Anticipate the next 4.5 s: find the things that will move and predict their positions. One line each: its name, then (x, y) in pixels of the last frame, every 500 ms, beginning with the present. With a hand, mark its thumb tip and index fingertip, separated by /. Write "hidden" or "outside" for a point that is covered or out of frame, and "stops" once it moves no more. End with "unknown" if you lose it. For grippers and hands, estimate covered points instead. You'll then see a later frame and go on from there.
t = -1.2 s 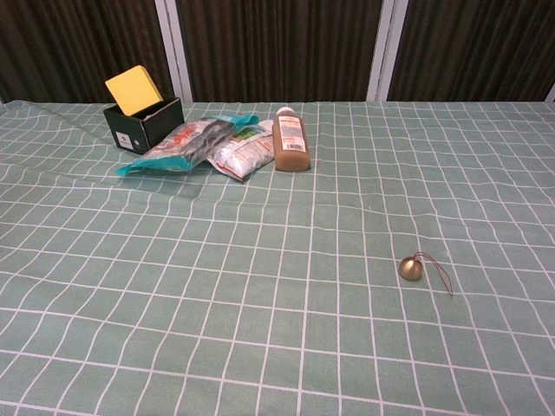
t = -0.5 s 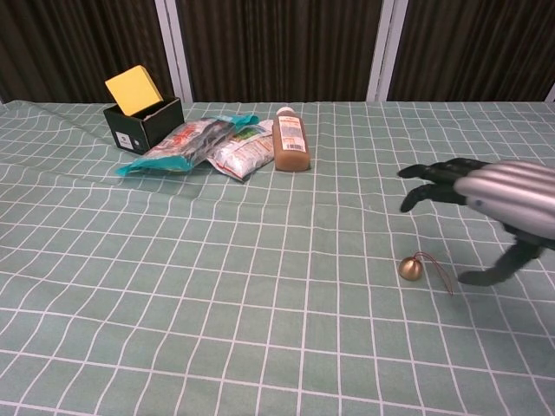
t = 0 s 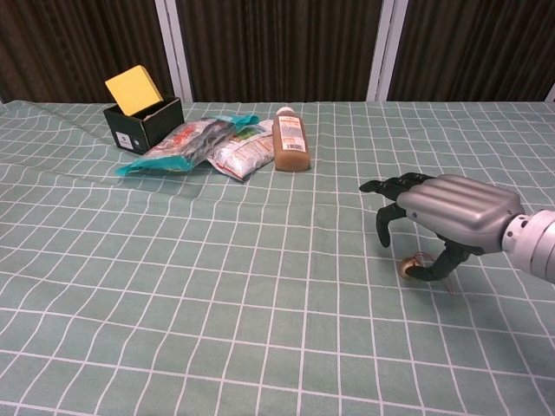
small brass bell with red string: (411, 269) (411, 269) (411, 268) (406, 266) (399, 245) (380, 236) (369, 254) (365, 271) stops
five-fingered robot hand: (408, 271)/(386, 244) (412, 265)/(400, 250) (415, 262)/(410, 254) (414, 259)/(411, 253) (408, 237)/(407, 231) (388, 228)/(386, 222) (377, 247)/(375, 241) (376, 259)/(365, 243) (393, 236)/(347, 181) outside

